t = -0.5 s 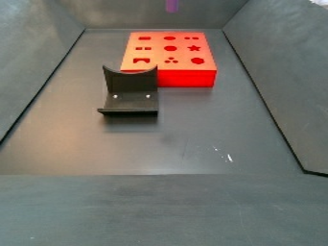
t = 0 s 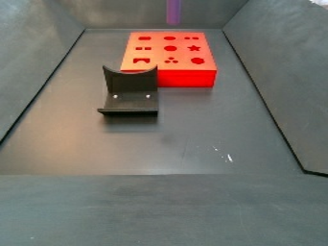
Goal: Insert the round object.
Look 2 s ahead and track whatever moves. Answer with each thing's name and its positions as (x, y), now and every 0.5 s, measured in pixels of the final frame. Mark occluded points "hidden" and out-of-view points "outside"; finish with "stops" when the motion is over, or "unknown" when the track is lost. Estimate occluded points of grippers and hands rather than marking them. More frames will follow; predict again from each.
purple round peg: (173, 12) (169, 20) (170, 24) (172, 24) (174, 25)

